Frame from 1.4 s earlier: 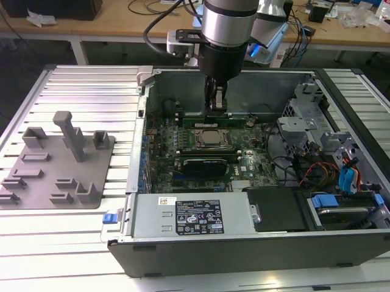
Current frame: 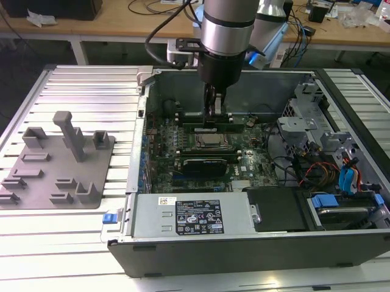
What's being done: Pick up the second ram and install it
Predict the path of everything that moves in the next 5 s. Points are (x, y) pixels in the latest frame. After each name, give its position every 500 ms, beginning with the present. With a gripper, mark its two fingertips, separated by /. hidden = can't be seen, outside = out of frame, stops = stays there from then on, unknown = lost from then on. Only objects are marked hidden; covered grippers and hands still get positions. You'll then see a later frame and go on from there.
green RAM stick: (213, 128) (213, 129) (213, 130) (213, 131) (213, 131) (213, 132) (212, 134) (212, 137) (211, 141) (210, 144) (210, 146)
gripper: (206, 134)/(206, 134) (205, 136)/(205, 136) (205, 137)/(205, 137) (205, 137)/(205, 137) (205, 137)/(205, 137) (205, 140)/(205, 140) (205, 141)/(205, 141) (204, 142)/(204, 142) (203, 146)/(203, 146) (203, 149)/(203, 149) (203, 152)/(203, 152)

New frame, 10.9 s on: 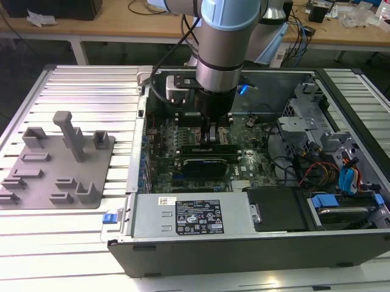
gripper: (202, 155)/(202, 155) (202, 155)/(202, 155) (202, 156)/(202, 156) (202, 157)/(202, 157) (202, 158)/(202, 158) (201, 157)/(202, 159) (202, 152)/(202, 154) (207, 151)/(208, 153) (212, 151)/(212, 153) stops

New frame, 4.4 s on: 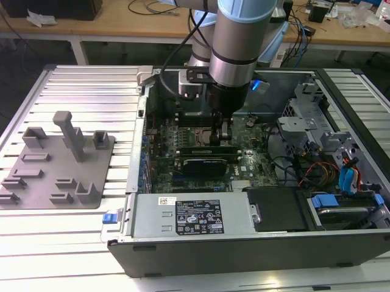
gripper: (212, 152)/(212, 152) (212, 152)/(212, 152) (212, 152)/(212, 152) (212, 152)/(212, 152) (215, 152)/(215, 152) (220, 151)/(220, 151) (227, 151)/(227, 151) (230, 151)/(230, 151) stops

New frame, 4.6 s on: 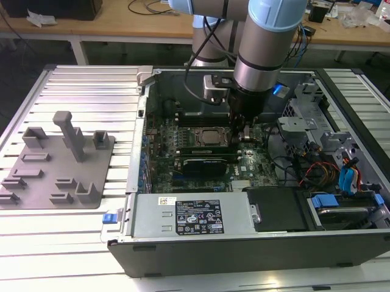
gripper: (230, 154)/(230, 154) (230, 155)/(230, 155) (230, 155)/(230, 155) (231, 153)/(231, 153) (231, 151)/(231, 151) (231, 151)/(231, 151) (223, 151)/(223, 151) (213, 151)/(213, 151) (202, 151)/(202, 151) (195, 152)/(195, 152) (194, 153)/(194, 153)

